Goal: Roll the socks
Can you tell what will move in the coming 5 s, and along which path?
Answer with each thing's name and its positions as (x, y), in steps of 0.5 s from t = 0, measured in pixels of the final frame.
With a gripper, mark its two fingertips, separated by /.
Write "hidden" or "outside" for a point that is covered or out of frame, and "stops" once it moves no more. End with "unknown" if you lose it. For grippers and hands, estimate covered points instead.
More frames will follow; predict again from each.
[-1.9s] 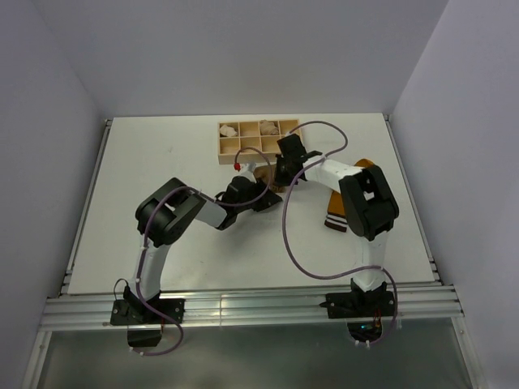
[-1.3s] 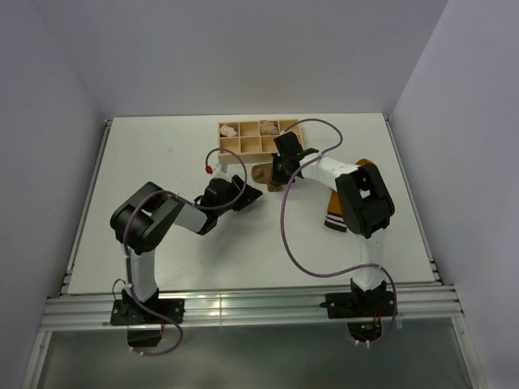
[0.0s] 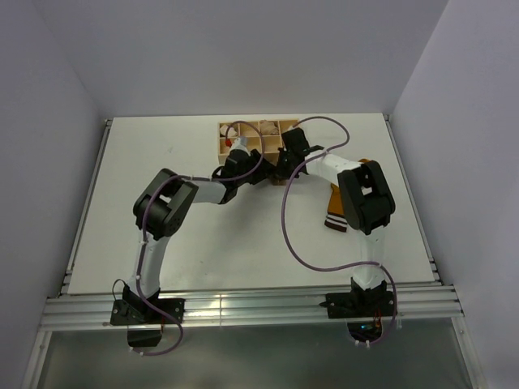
robot's left gripper: (269, 173)/(276, 169) (269, 172)/(274, 169) (273, 171)/(273, 171) (275, 173)/(275, 173) (275, 173)/(275, 173) (276, 172)/(276, 172) (275, 171)/(275, 171) (263, 177)/(267, 175) (251, 170)/(260, 165) (259, 168)/(265, 165) (266, 175)/(266, 175)
robot's right gripper: (275, 178)/(275, 178) (274, 177)/(274, 177) (269, 184)/(274, 185) (281, 188)/(288, 190) (287, 176)/(295, 180) (283, 173)/(290, 178) (282, 172)/(283, 173) (283, 173)/(283, 173) (283, 177)/(283, 177) stops

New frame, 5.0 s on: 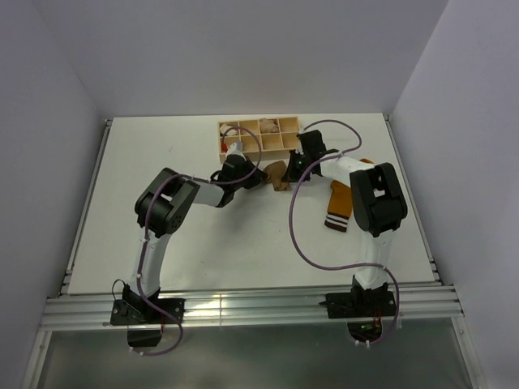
rolled brown sock: (277, 175) (279, 181) (279, 184) (277, 187) stops
robot's left gripper: (266, 176)/(266, 176) (271, 184)/(271, 184) (273, 186)/(273, 186) (272, 191)/(272, 191) (270, 193)/(272, 192) (269, 195)/(273, 192) (270, 194)/(272, 191) stops
robot's right gripper: (285, 181)/(285, 181) (288, 184)/(288, 184) (284, 186)/(284, 186) (281, 188)/(282, 188) (280, 188)/(280, 188) (276, 187)/(276, 187) (275, 187)/(275, 186) (272, 188)/(273, 187) (266, 185)/(272, 183) (266, 179)/(279, 174) (266, 180)/(278, 174)

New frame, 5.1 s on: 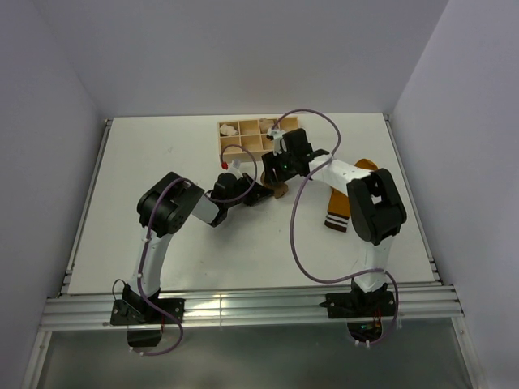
rolled brown sock: (274, 184) (273, 185) (272, 186) (272, 186) (269, 182) (266, 168) (260, 138) (255, 139) (254, 140) (252, 142) (249, 156)
wooden compartment tray: (261, 139) (261, 139) (261, 139) (261, 139) (261, 139) (261, 139) (261, 140) (261, 140) (261, 141) (261, 142) (260, 154)
robot's left gripper: (272, 192)/(272, 192) (272, 192)/(272, 192) (270, 194)/(270, 194) (269, 196)/(269, 196) (268, 195)/(268, 195) (267, 179)/(267, 179) (256, 134)/(256, 134) (250, 146)/(250, 146) (246, 145)/(247, 145) (247, 148)/(248, 148) (244, 165)/(245, 164)
robot's right gripper: (265, 181)/(278, 175) (267, 180)/(280, 176) (276, 165)/(287, 164) (269, 179)/(278, 179) (268, 183)/(269, 183) (265, 166)/(266, 166) (256, 122)/(257, 122) (250, 135)/(251, 135) (246, 134)/(247, 133) (249, 138)/(250, 137) (247, 156)/(248, 155)

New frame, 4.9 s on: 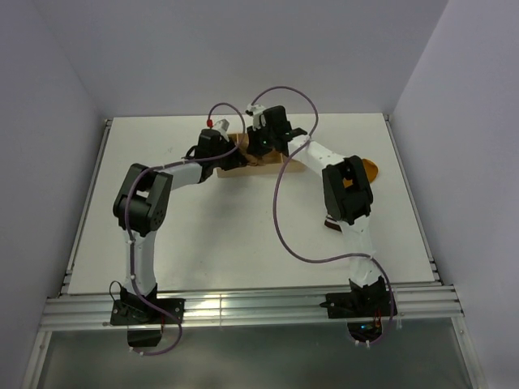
rolled brown sock: (250, 155) (248, 164) (247, 167) (246, 170) (248, 172) (250, 173) (249, 172) (249, 172) (250, 169) (252, 165) (252, 161)
wooden compartment tray: (260, 153) (258, 159) (256, 161) (255, 163) (257, 165) (259, 167) (259, 167) (259, 167) (260, 165) (264, 161) (263, 158)
robot's left gripper: (245, 162)/(246, 161) (238, 168)/(244, 166) (230, 164)/(235, 161) (237, 155)/(241, 153) (239, 161)/(242, 159) (241, 163)/(245, 161) (241, 163)/(245, 161) (242, 164)/(245, 162) (244, 170)/(247, 168) (246, 163)/(249, 162) (247, 156)/(253, 154)
robot's right gripper: (249, 153)/(250, 152) (246, 160)/(247, 160) (246, 164)/(247, 163) (245, 168)/(246, 167) (244, 170)/(247, 168) (250, 170)/(256, 166) (255, 169)/(255, 169) (252, 175)/(252, 175) (252, 176)/(252, 176) (258, 161)/(262, 160) (300, 153)/(308, 153)

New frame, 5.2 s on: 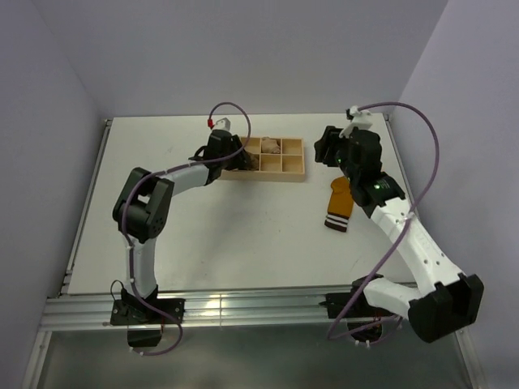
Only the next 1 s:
robot's left gripper: (240, 160)/(249, 157) (211, 128)/(227, 123) (132, 131)/(163, 122)
robot's right gripper: (317, 143)/(332, 144) (366, 142)/(391, 148) (405, 158)/(434, 167)

